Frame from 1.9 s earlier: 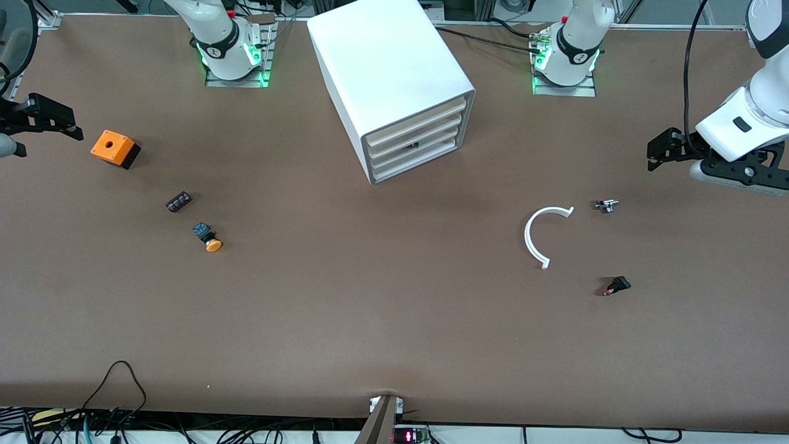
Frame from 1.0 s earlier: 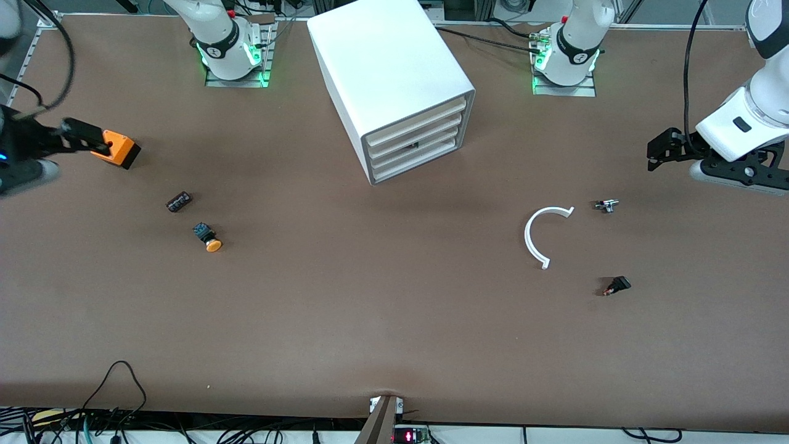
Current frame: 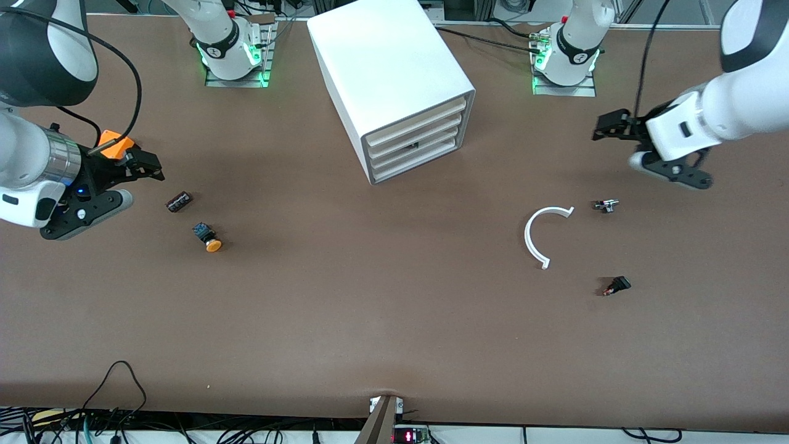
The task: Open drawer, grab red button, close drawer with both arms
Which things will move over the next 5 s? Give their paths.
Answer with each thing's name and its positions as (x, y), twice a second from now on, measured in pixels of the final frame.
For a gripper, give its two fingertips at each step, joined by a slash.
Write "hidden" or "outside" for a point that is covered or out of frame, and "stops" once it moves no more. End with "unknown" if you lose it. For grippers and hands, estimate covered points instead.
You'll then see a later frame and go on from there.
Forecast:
white drawer: (399, 109) (399, 109) (399, 109) (399, 109) (399, 109) (399, 109) (402, 114) (413, 134) (423, 151) (428, 161) (432, 166)
red push button: hidden hidden hidden hidden hidden hidden (415, 131) (424, 146) (434, 163) (441, 172) (445, 179)
robot's left gripper: (596, 136)/(635, 151) (519, 134)/(541, 158) (484, 150)/(490, 172) (461, 142)/(460, 158) (446, 131)/(443, 144) (438, 121)/(436, 131) (436, 125)/(436, 128) (448, 147)/(448, 149) (462, 165)/(462, 167) (467, 175)/(467, 177) (473, 181)/(474, 191)
robot's right gripper: (118, 198)/(159, 177) (112, 206)/(155, 185) (150, 229)/(192, 202) (226, 235)/(260, 204) (267, 242)/(299, 208) (269, 243)/(301, 210) (261, 249)/(292, 216) (271, 249)/(301, 215) (354, 218)/(369, 180) (412, 184)/(414, 149) (427, 191)/(426, 157)

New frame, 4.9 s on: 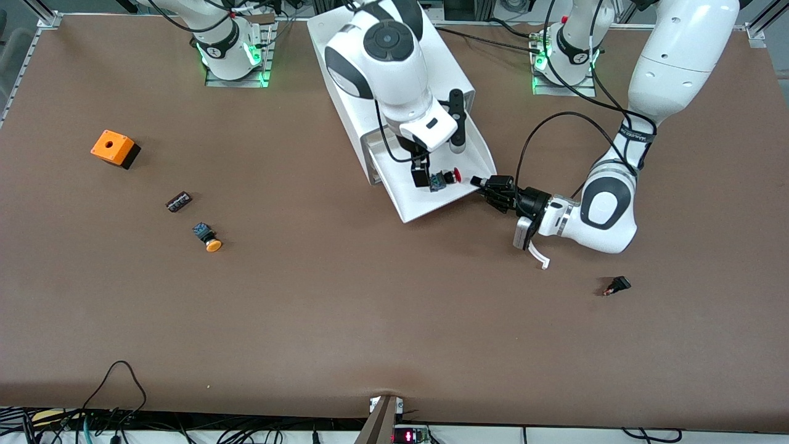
red push button: (445, 179) (445, 179) (445, 179) (445, 179) (445, 179) (445, 179) (446, 178) (448, 178) (440, 185) (407, 210) (354, 249)
robot's left gripper: (471, 181)/(471, 187) (486, 183)/(487, 202) (501, 187)/(507, 208) (512, 188)/(525, 206) (536, 182)/(563, 201) (577, 190)/(616, 206) (634, 205)/(685, 220) (635, 223)/(686, 230) (637, 175)/(687, 180) (632, 173)/(680, 178) (617, 176)/(663, 177)
robot's right gripper: (425, 186)/(425, 152) (428, 198)/(425, 165) (432, 195)/(426, 163) (437, 192)/(428, 162) (437, 193)/(427, 163) (440, 193)/(432, 168) (441, 192)/(434, 175) (442, 189)/(437, 177) (442, 192)/(438, 179) (394, 226)/(393, 211) (341, 256)/(349, 241)

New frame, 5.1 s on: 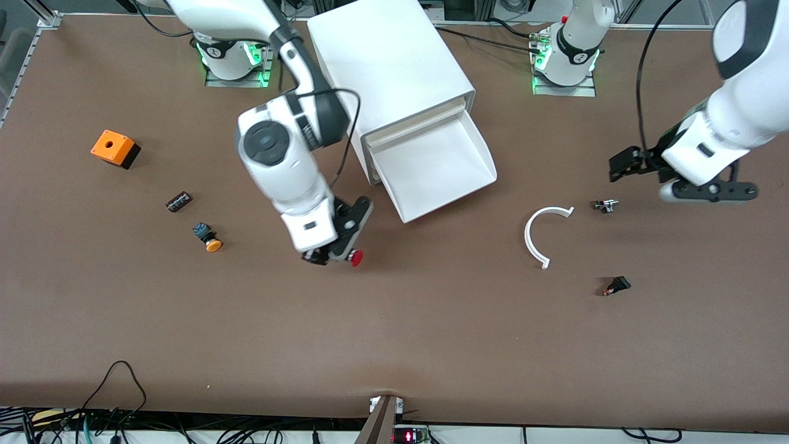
white drawer: (432, 166) (432, 166) (432, 166) (431, 165) (427, 159) (422, 151) (409, 129) (404, 119) (402, 114) stops
red push button: (346, 255) (310, 255) (285, 228) (272, 213) (266, 216) stops
robot's left gripper: (610, 178)/(655, 179) (540, 211)/(577, 203) (475, 220)/(508, 207) (453, 216)/(487, 206) (443, 212)/(475, 200) (429, 196)/(460, 185) (418, 173)/(450, 163) (414, 162)/(446, 153) (410, 156)/(442, 147) (408, 151)/(439, 142) (431, 168)/(465, 160)
robot's right gripper: (332, 260)/(341, 245) (296, 255)/(309, 244) (274, 223)/(286, 213) (261, 205)/(273, 197) (250, 218)/(263, 211) (248, 220)/(265, 210) (244, 228)/(273, 209) (223, 226)/(256, 204) (194, 209)/(230, 184) (127, 207)/(169, 184) (75, 189)/(122, 167)

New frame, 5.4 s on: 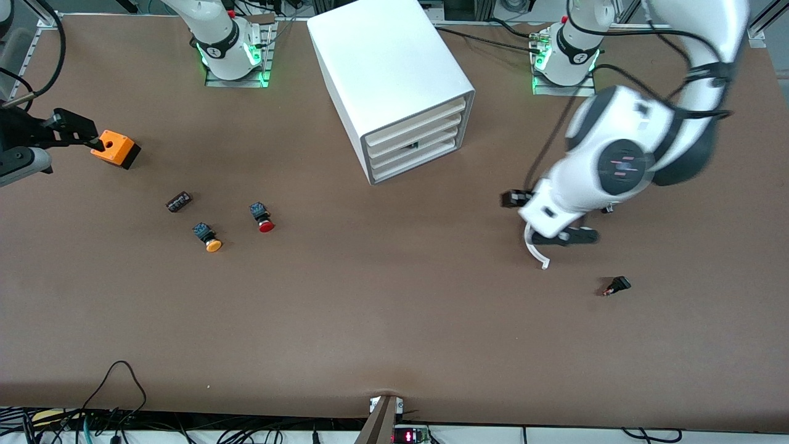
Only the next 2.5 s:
robot's left gripper: (509, 203)/(549, 202) (573, 217)/(621, 218) (604, 210)/(655, 214) (629, 190)/(678, 191) (627, 168)/(675, 170) (626, 168)/(675, 170)
robot's right gripper: (52, 168)/(101, 148) (42, 165)/(91, 148) (34, 171)/(85, 154) (26, 179)/(80, 163) (37, 186)/(89, 170) (35, 169)/(86, 154)

